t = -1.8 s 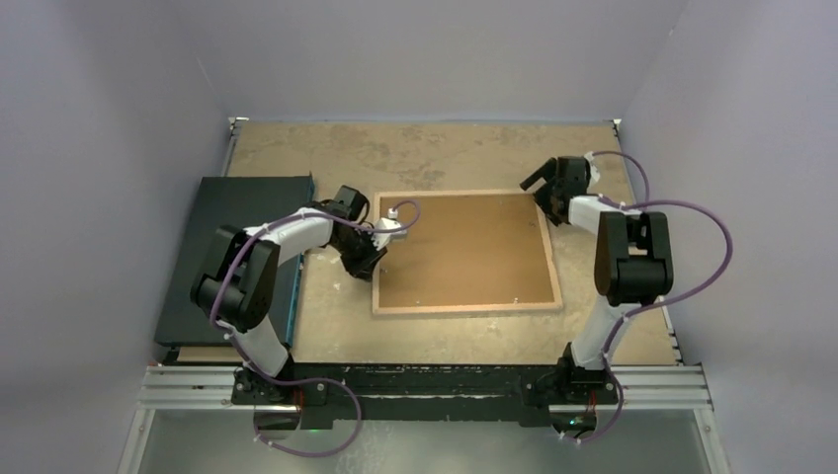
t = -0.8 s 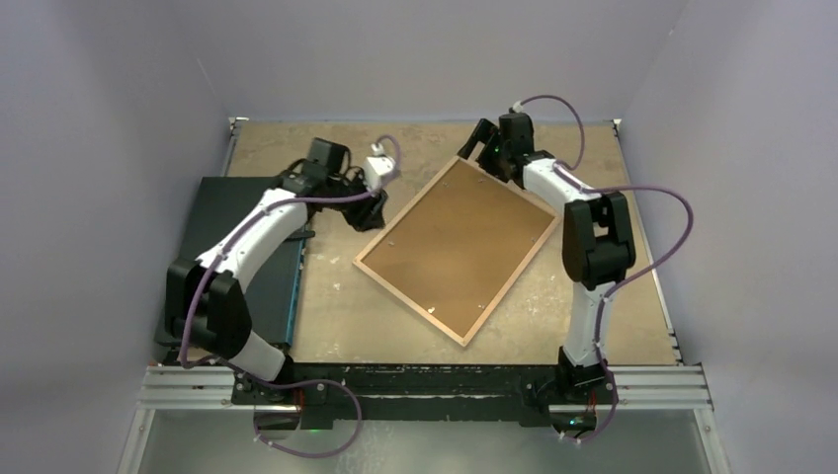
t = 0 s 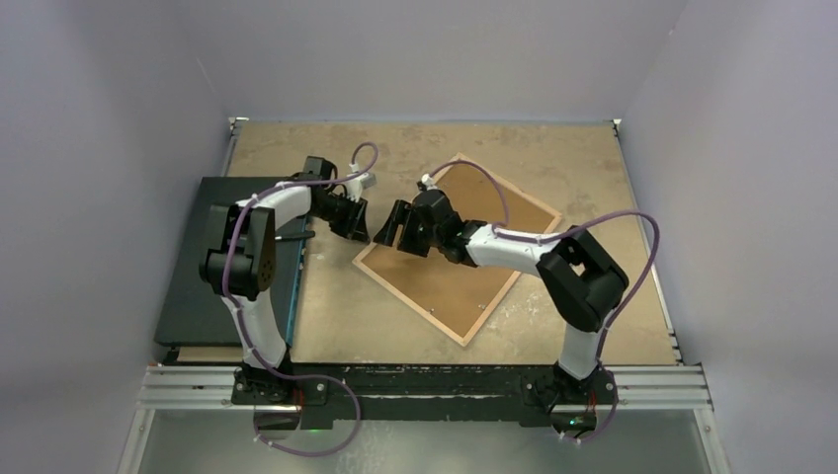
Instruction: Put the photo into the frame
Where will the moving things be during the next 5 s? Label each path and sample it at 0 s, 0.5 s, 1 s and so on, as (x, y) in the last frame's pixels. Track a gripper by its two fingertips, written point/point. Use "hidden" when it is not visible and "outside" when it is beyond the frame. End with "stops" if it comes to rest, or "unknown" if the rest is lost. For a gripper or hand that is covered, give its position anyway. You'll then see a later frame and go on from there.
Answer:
picture frame with photo: (460, 244) (460, 244) (460, 244) (460, 244) (460, 244) (460, 244) (460, 245) (461, 247) (464, 250) (477, 243) (467, 253)
robot's left gripper: (366, 239)/(370, 241) (368, 240)/(370, 242) (368, 240)/(370, 242) (368, 241)/(370, 242) (368, 241)/(370, 242) (369, 241)/(370, 242) (369, 241)/(370, 242) (366, 245)/(367, 246) (374, 258)/(375, 260) (396, 277)/(397, 280) (417, 310)/(418, 314)
robot's right gripper: (377, 238)/(398, 245) (375, 246)/(390, 253) (377, 242)/(392, 250) (380, 237)/(393, 244) (382, 233)/(394, 239) (381, 233)/(389, 237) (380, 231)/(389, 236) (461, 160)/(484, 179) (548, 205)/(570, 232) (533, 189)/(551, 215) (498, 184)/(518, 206)

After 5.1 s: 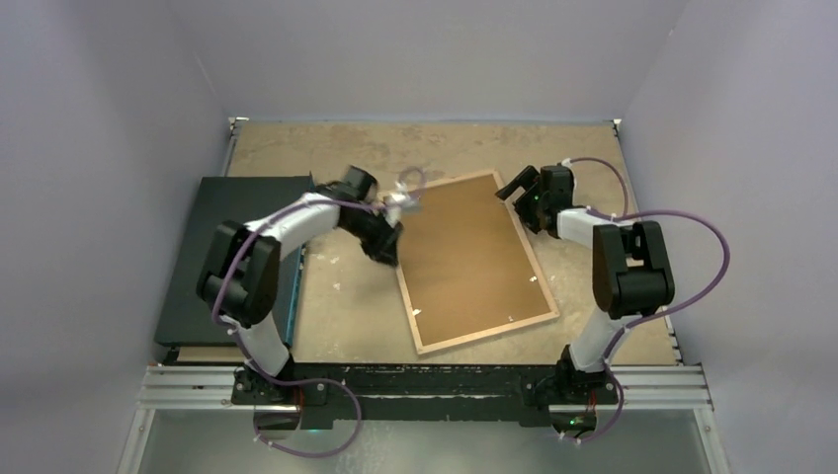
robot's left gripper: (397, 263)/(399, 267) (385, 237)/(389, 238) (387, 238)/(389, 239) (385, 238)/(387, 238) (384, 238)/(386, 239) (384, 238)/(386, 238) (384, 238)/(386, 238) (384, 238)/(386, 238) (384, 238)/(386, 238) (378, 242)/(380, 243) (390, 272)/(392, 273)
robot's right gripper: (499, 193)/(519, 216) (458, 183)/(483, 198) (404, 202)/(422, 206) (397, 214)/(405, 215) (394, 219)/(401, 220) (395, 226)/(401, 226) (392, 227)/(399, 228) (389, 226)/(395, 227) (386, 226)/(392, 228) (466, 158)/(487, 173) (500, 174)/(523, 194)

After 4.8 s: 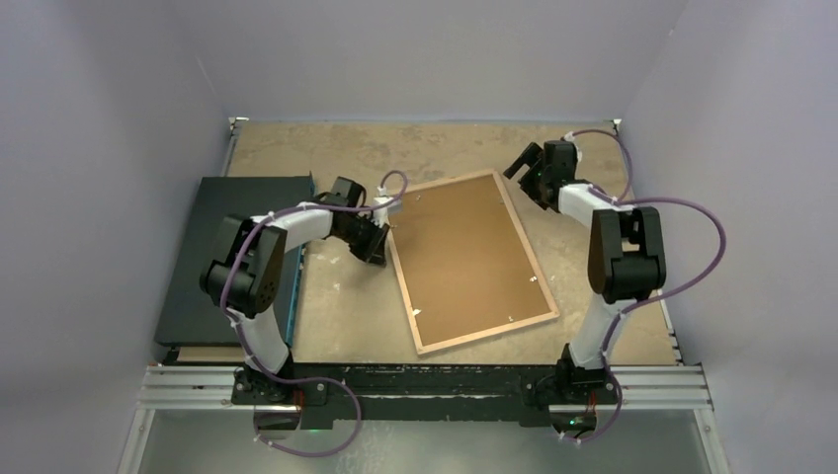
picture frame with photo: (462, 257) (463, 244) (463, 232) stops
robot's left gripper: (384, 263)/(386, 264) (404, 286)/(406, 288) (438, 295)/(440, 298) (396, 246)/(400, 251) (361, 236)/(364, 237) stops
robot's right gripper: (506, 173)/(530, 194) (457, 161)/(480, 176) (388, 179)/(412, 187) (423, 145)/(451, 155) (410, 197)/(433, 202) (381, 221)/(402, 224) (373, 225)/(392, 228) (369, 226)/(387, 230) stops

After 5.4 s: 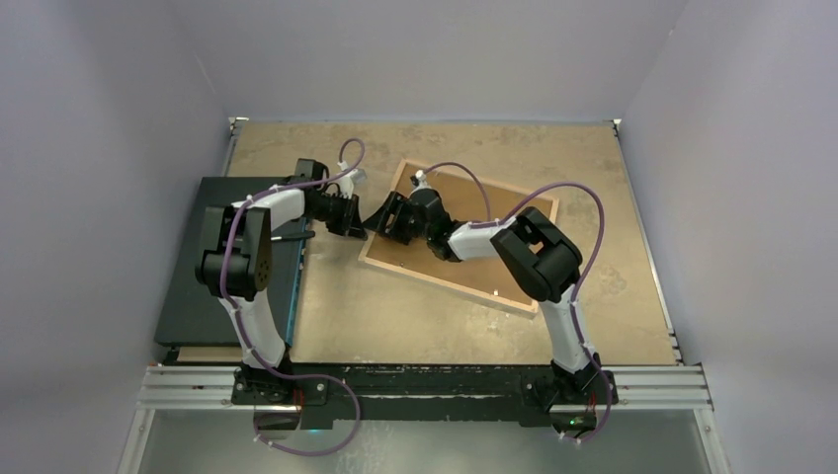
picture frame with photo: (463, 232) (463, 232) (463, 232) (463, 232) (463, 232) (463, 232) (463, 232) (463, 232) (463, 232) (460, 241) (456, 251)
robot's left gripper: (367, 237)/(368, 237) (367, 237)/(368, 238) (367, 237)/(368, 238) (367, 237)/(368, 238) (367, 237)/(368, 238) (367, 238)/(368, 238) (361, 232)/(364, 233) (328, 184)/(344, 197) (309, 175)/(337, 196) (323, 193)/(346, 220) (331, 233)/(342, 272)
robot's right gripper: (364, 225)/(379, 232) (376, 226)/(392, 235) (375, 221)/(387, 228) (374, 222)/(384, 229) (373, 220)/(383, 227) (374, 220)/(383, 226) (374, 212)/(400, 211) (408, 271)/(430, 255) (410, 280)/(424, 267) (414, 279)/(425, 269) (411, 275)/(411, 274)

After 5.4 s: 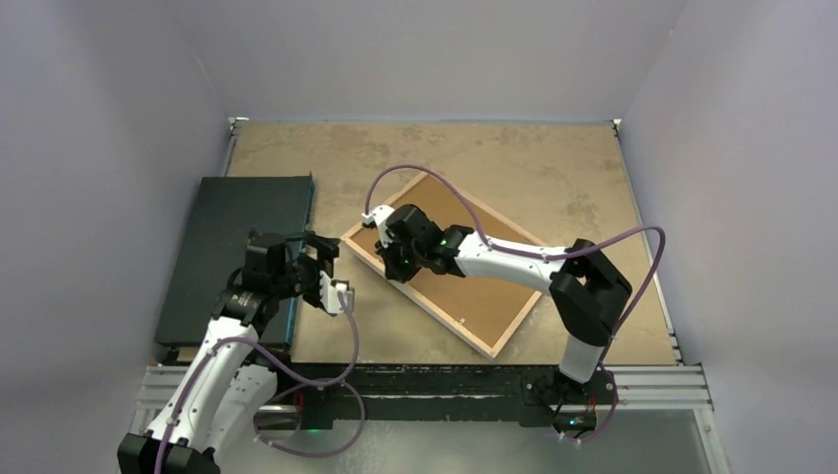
picture frame with photo: (453, 258) (442, 251) (438, 248) (435, 245) (433, 221) (433, 189) (440, 198) (447, 225) (445, 242) (443, 250) (443, 250)
robot's left gripper: (341, 241)/(340, 280) (354, 239)/(346, 261) (355, 246)/(352, 253) (360, 232)/(358, 240) (360, 227)/(358, 236) (348, 177)/(355, 224) (328, 172)/(349, 211) (318, 196)/(346, 223) (307, 223)/(340, 240) (284, 220)/(321, 226) (283, 225)/(320, 228)
robot's right gripper: (389, 274)/(389, 273) (367, 263)/(368, 263) (371, 260)/(393, 234) (393, 289)/(413, 252) (413, 261)/(419, 251) (405, 176)/(414, 171) (481, 135)/(487, 136) (488, 202)/(494, 204) (492, 222)/(512, 226) (525, 201)/(558, 212) (559, 209)/(595, 224)

